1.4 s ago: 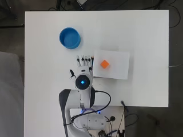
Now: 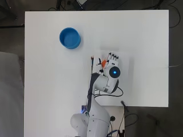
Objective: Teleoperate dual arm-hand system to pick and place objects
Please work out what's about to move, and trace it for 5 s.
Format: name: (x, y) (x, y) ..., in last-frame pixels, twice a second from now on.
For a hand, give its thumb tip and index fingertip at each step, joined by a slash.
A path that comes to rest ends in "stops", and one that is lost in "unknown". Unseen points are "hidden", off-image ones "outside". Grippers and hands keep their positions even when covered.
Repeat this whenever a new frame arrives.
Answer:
orange cube: (104, 64) (91, 54) (77, 44) (66, 37) hidden hidden hidden (71, 40) stops
five-fingered robot hand: (99, 58)/(110, 53) (85, 50)/(94, 45) (72, 43)/(78, 36) (63, 39)/(66, 31) (60, 36)/(64, 27) (54, 25)/(63, 12) (62, 32)/(68, 18) (76, 59)/(80, 45) (80, 76)/(80, 61) (73, 73)/(78, 60) (72, 70)/(78, 57)

